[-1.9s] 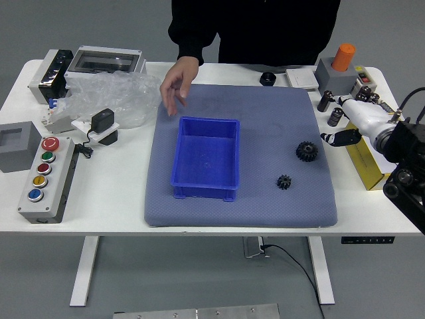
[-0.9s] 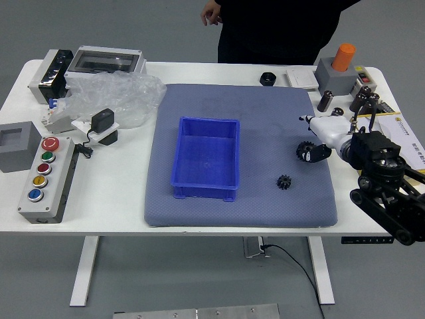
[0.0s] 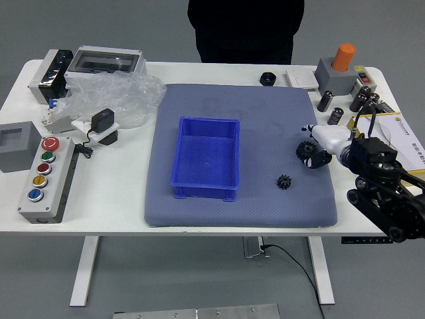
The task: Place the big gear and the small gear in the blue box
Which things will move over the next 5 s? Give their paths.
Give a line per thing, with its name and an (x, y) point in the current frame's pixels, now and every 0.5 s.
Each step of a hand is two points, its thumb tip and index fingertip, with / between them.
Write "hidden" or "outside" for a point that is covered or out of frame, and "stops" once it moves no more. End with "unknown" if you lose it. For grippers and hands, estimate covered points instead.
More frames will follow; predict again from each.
big black gear: (307, 152) (307, 152) (307, 152) (307, 150) (305, 141) (284, 120) (237, 118) (214, 149) (201, 151) stops
white and black robot hand: (305, 161)/(302, 129) (303, 163)/(303, 138) (298, 163)/(303, 142) (300, 158)/(304, 139) (299, 148)/(305, 130) (279, 128)/(282, 108) (234, 125)/(236, 101) (212, 136)/(216, 105) (228, 131)/(237, 91) (266, 155)/(276, 126) (280, 174)/(289, 154)
human hand: outside outside outside outside outside outside outside outside outside (192, 69)/(178, 92) (186, 116)/(176, 131)

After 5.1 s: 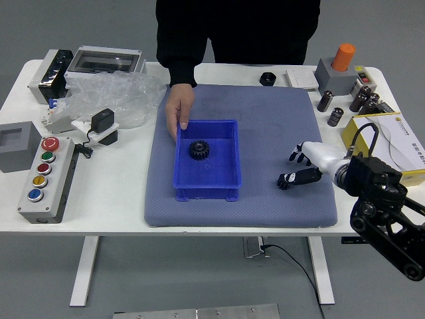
small black gear: (284, 182) (284, 182) (284, 182) (284, 182) (284, 182) (285, 183) (285, 182) (285, 182) (285, 182) (285, 182) (283, 173)
white and black robot hand: (281, 177)/(290, 159) (277, 184)/(286, 167) (274, 189)/(283, 173) (276, 191)/(282, 176) (282, 188)/(282, 175) (283, 190)/(283, 177) (282, 190)/(283, 175) (282, 191)/(282, 175) (283, 188)/(284, 174) (282, 189)/(284, 175) (281, 177)/(285, 166)
human hand: (184, 128)/(176, 141) (183, 111)/(164, 137) (194, 39)/(199, 47) outside outside outside outside outside outside outside outside

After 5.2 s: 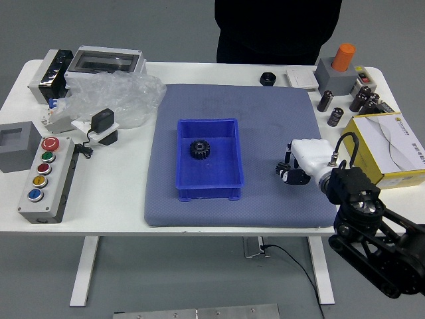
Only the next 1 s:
small black gear: (283, 169) (269, 142) (233, 132)
white and black robot hand: (281, 173)/(286, 162) (268, 147)/(273, 135) (233, 137)/(237, 125)

